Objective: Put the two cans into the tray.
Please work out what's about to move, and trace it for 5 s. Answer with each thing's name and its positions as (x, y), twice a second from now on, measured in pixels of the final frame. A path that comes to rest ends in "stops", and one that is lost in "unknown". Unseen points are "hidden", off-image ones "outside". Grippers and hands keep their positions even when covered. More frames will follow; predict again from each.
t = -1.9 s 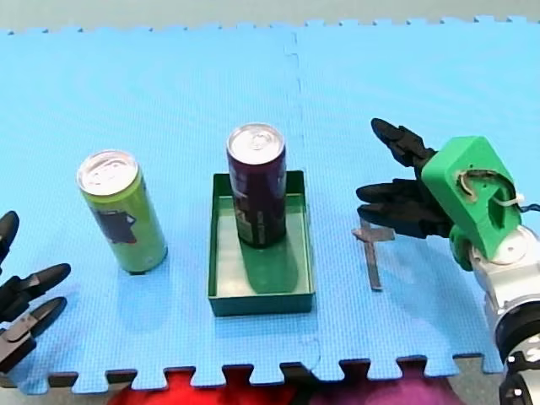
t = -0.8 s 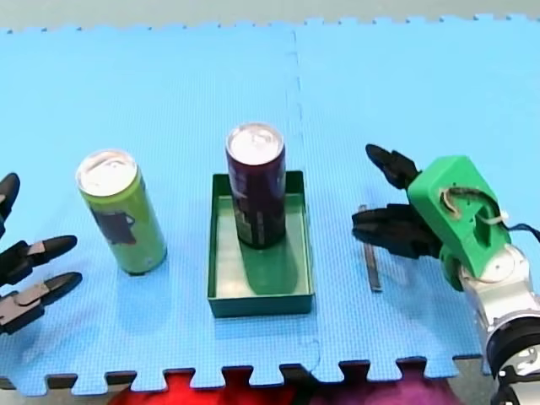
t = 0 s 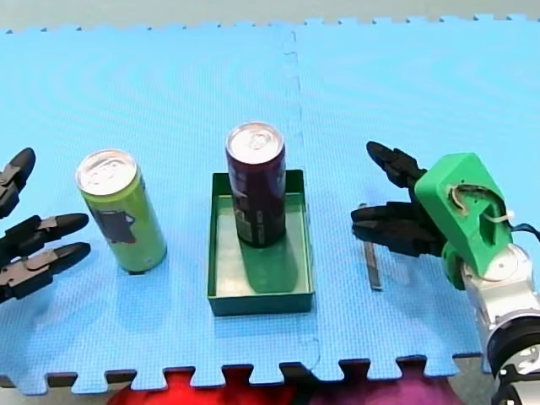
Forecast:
robot's left hand: (84, 227) (91, 228) (98, 233) (96, 229) (96, 226) (96, 224) (95, 221) (94, 220) (92, 218) (94, 220) (92, 231)
robot's right hand: (349, 219) (350, 216) (354, 212) (355, 212) (355, 213) (354, 214) (362, 198) (359, 201) stops

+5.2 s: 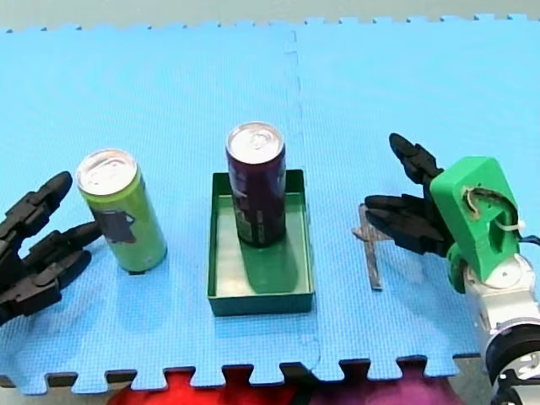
robot's left hand: (81, 229) (86, 233) (84, 232) (79, 228) (75, 215) (80, 213) (84, 221) (88, 226) (89, 219) (93, 217) (97, 217)

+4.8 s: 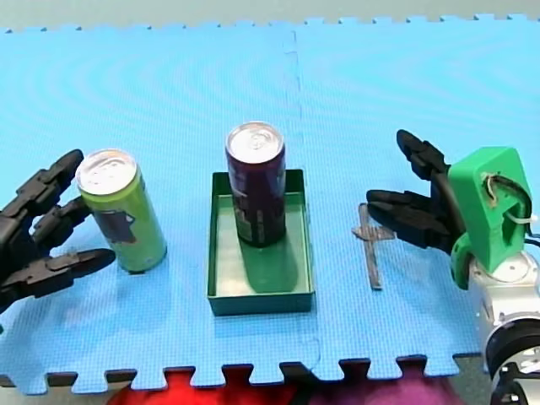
robot's left hand: (96, 216) (97, 220) (99, 222) (102, 216) (109, 211) (121, 205) (126, 203) (131, 206) (133, 205) (138, 207) (142, 206)
robot's right hand: (366, 196) (367, 195) (369, 195) (370, 195) (370, 195) (369, 194) (370, 192) (370, 190) (371, 186) stops

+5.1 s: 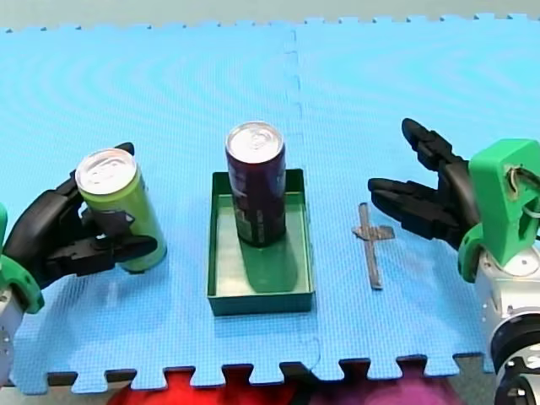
green soda can: (123, 212) (128, 208) (131, 212) (131, 213) (128, 201) (134, 204) (139, 206) (144, 200) (135, 182) (130, 175) (135, 171)
robot's left hand: (142, 206) (151, 204) (158, 200) (158, 200) (157, 190) (158, 190) (160, 187) (162, 188) (157, 162) (147, 153) (149, 154)

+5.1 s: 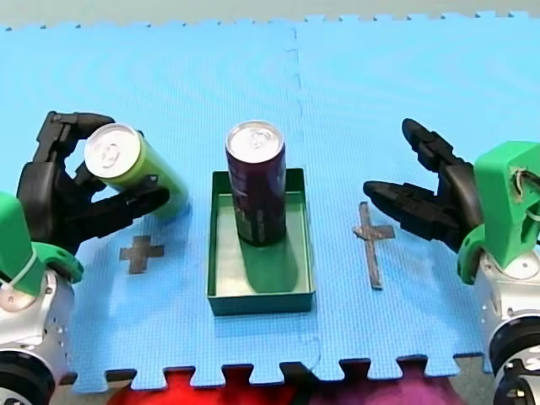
green soda can: (136, 170) (149, 183) (151, 184) (130, 152) (119, 114) (140, 120) (153, 143) (159, 149) (181, 156) (197, 158) (206, 163)
purple soda can: (257, 184) (257, 184) (257, 184) (257, 184) (257, 184) (257, 184) (257, 184) (257, 184) (260, 181) (270, 178) (274, 177)
robot's left hand: (154, 151) (169, 166) (172, 168) (155, 137) (147, 99) (169, 106) (179, 129) (184, 132) (205, 141) (224, 144) (232, 146)
robot's right hand: (370, 185) (365, 188) (361, 192) (357, 196) (359, 199) (357, 199) (353, 200) (353, 199) (354, 198) stops

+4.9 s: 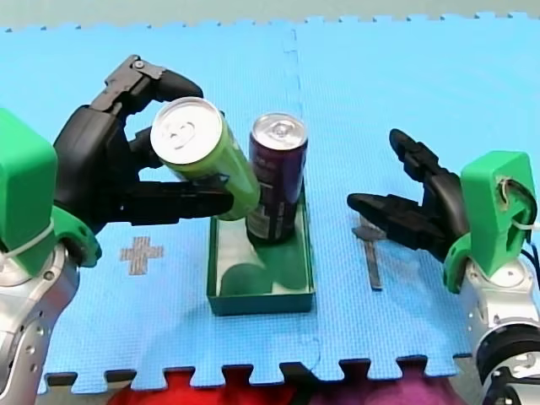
green soda can: (205, 158) (210, 184) (218, 203) (216, 204) (210, 193) (209, 188) (211, 194) (214, 199) (217, 205) (219, 209) (227, 208)
robot's left hand: (232, 143) (235, 171) (254, 191) (251, 191) (235, 176) (233, 175) (240, 183) (244, 188) (241, 194) (245, 196) (253, 195)
robot's right hand: (356, 195) (355, 196) (355, 195) (353, 194) (349, 196) (348, 197) (348, 196) (346, 193) (344, 191) stops

